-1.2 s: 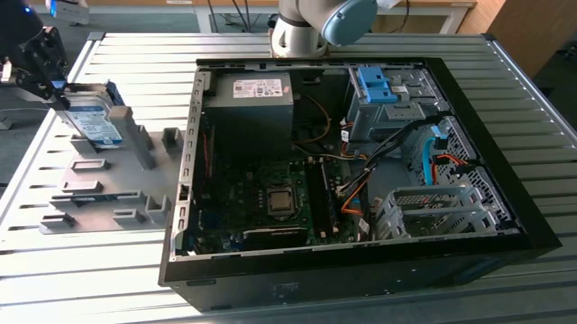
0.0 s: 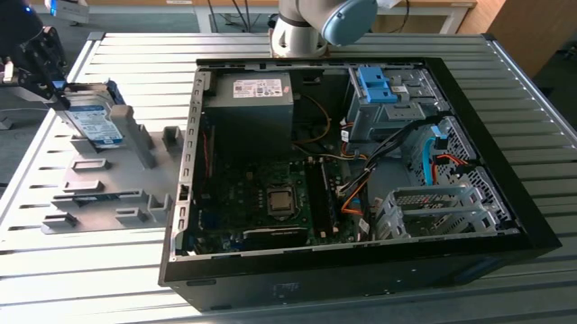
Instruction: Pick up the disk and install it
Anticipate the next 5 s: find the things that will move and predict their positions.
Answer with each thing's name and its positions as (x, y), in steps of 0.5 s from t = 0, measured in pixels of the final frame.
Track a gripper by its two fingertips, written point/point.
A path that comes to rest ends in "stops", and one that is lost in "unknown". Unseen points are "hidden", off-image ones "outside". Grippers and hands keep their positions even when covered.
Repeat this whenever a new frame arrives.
hard disk in blue caddy: (98, 114) (98, 114) (98, 114) (97, 113) (97, 112) (96, 110) (94, 108) (93, 105) (91, 103) (88, 100) (87, 97)
gripper: (68, 97)/(63, 108) (68, 97)/(63, 108) (68, 97)/(63, 108) (67, 96)/(62, 107) (66, 94)/(61, 106) (65, 93)/(60, 104) (64, 91)/(58, 102) (62, 88)/(56, 100) (59, 85)/(54, 97) (57, 81)/(51, 93) (54, 78)/(48, 90)

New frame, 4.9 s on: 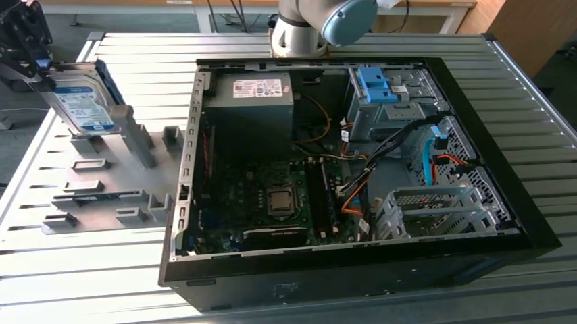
gripper: (55, 78)/(49, 90) (54, 77)/(48, 89) (53, 77)/(47, 88) (53, 76)/(47, 88) (53, 76)/(46, 87) (51, 73)/(45, 85) (50, 72)/(44, 83) (49, 70)/(42, 82) stops

